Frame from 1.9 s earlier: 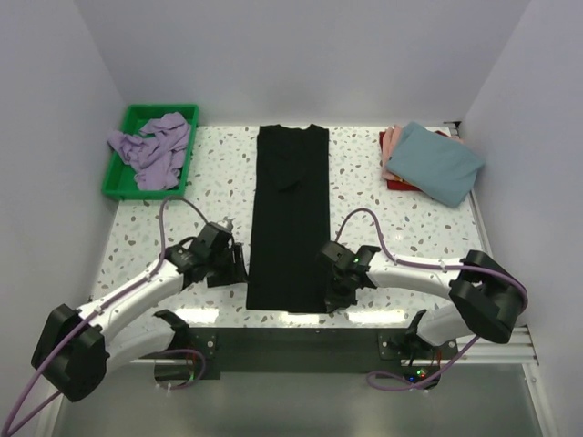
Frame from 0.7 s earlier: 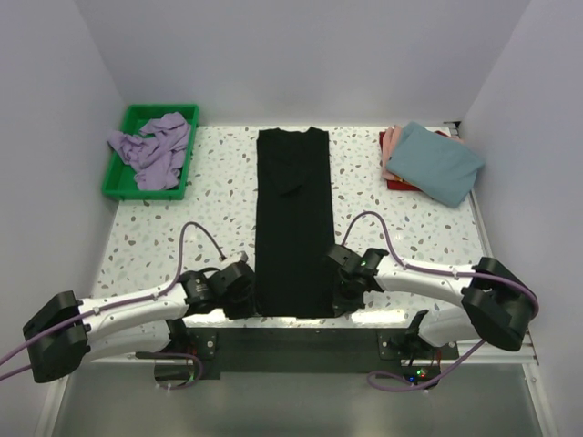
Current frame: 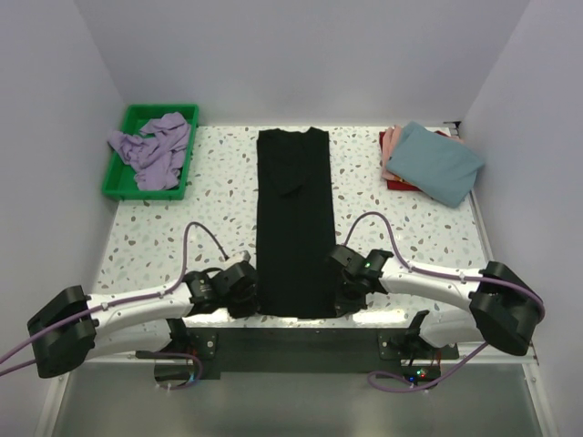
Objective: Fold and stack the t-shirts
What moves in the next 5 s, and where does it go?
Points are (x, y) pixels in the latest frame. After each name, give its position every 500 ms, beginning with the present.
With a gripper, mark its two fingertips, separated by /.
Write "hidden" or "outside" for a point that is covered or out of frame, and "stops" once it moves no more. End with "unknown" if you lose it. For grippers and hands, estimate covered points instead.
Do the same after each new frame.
black t-shirt: (295, 223) (295, 219) (295, 204) (294, 196) (292, 188) (291, 182) (291, 179) stops
robot's left gripper: (260, 312)/(260, 312) (260, 299)/(260, 299) (263, 265)/(263, 265) (267, 223)/(267, 223) (260, 200)/(260, 200) (259, 189)/(259, 189) (260, 179)/(261, 179) (243, 184)/(265, 176) (238, 212)/(256, 207) (235, 224)/(251, 220) (233, 227)/(249, 223)
robot's right gripper: (338, 314)/(338, 314) (336, 298)/(336, 298) (337, 263)/(337, 263) (333, 224)/(333, 224) (325, 199)/(325, 199) (323, 191)/(323, 191) (321, 186)/(321, 186) (319, 179)/(336, 183) (313, 213)/(327, 216) (315, 235)/(325, 238) (315, 226)/(325, 229)

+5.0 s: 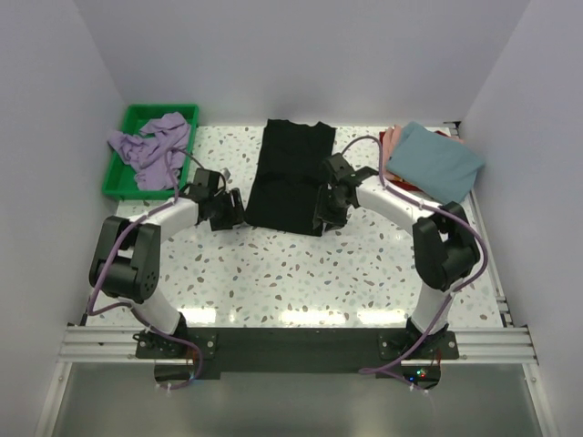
black t-shirt: (291, 178) (291, 178) (291, 178) (291, 178) (291, 178) (291, 178) (291, 178) (291, 178) (290, 182) (290, 197) (292, 215)
robot's left gripper: (233, 227)/(249, 222) (232, 227)/(248, 223) (232, 226)/(248, 222) (232, 226)/(248, 222) (233, 217)/(249, 213) (237, 220)/(247, 217) (240, 221)/(248, 219) (248, 222)/(249, 221) (248, 226)/(248, 226) (247, 231)/(247, 231) (246, 258)/(246, 258)
robot's right gripper: (315, 226)/(325, 229) (319, 235)/(325, 236) (319, 236)/(327, 238) (316, 224)/(323, 225) (318, 232)/(324, 233) (319, 232)/(320, 233) (319, 232)/(320, 232) (319, 232)/(320, 232) (322, 234)/(323, 234) (335, 238)/(335, 238) (346, 261)/(347, 261)

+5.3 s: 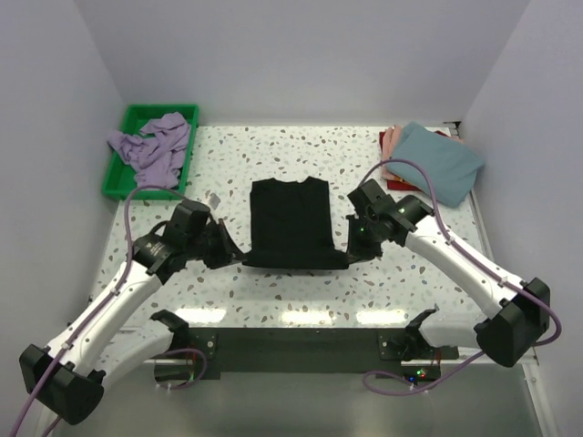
black t-shirt: (292, 226) (292, 217) (292, 212) (292, 207) (292, 201) (291, 195) stops
robot's left gripper: (245, 258)/(245, 258) (249, 224)/(249, 224) (249, 201)/(249, 201) (252, 180)/(252, 180) (252, 177)/(252, 177) (240, 167)/(257, 155) (238, 183)/(256, 173) (246, 195)/(261, 188) (254, 197)/(255, 197) stops
robot's right gripper: (347, 260)/(348, 260) (343, 225)/(344, 225) (337, 200)/(338, 201) (336, 180)/(336, 180) (330, 172)/(331, 172) (316, 153)/(331, 159) (312, 157)/(334, 165) (313, 183)/(334, 192) (317, 184)/(336, 194) (310, 181)/(327, 190) (299, 188)/(311, 192)

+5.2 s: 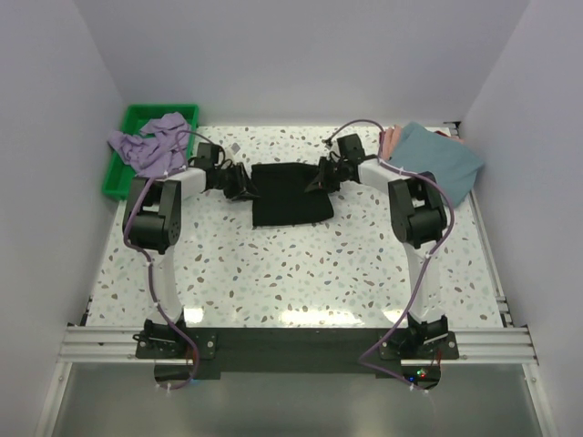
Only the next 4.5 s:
black t-shirt: (291, 194) (313, 186) (351, 168) (383, 152) (393, 135) (409, 138) (413, 148) (418, 163) stops
robot's left gripper: (256, 197)/(260, 195) (253, 195)/(263, 190) (250, 201)/(261, 196) (250, 205)/(260, 200) (249, 208)/(260, 203) (248, 211)/(259, 206) (247, 214)/(258, 209) (242, 216)/(255, 211) (229, 194)/(245, 189) (198, 187)/(225, 178)
robot's right gripper: (308, 193)/(308, 193) (329, 181)/(330, 181) (365, 160)/(366, 160) (393, 137)/(394, 137) (405, 117)/(406, 117) (426, 122)/(427, 122) (437, 132)/(438, 132) (437, 137)/(467, 142) (435, 138)/(469, 147) (403, 171)/(434, 180)

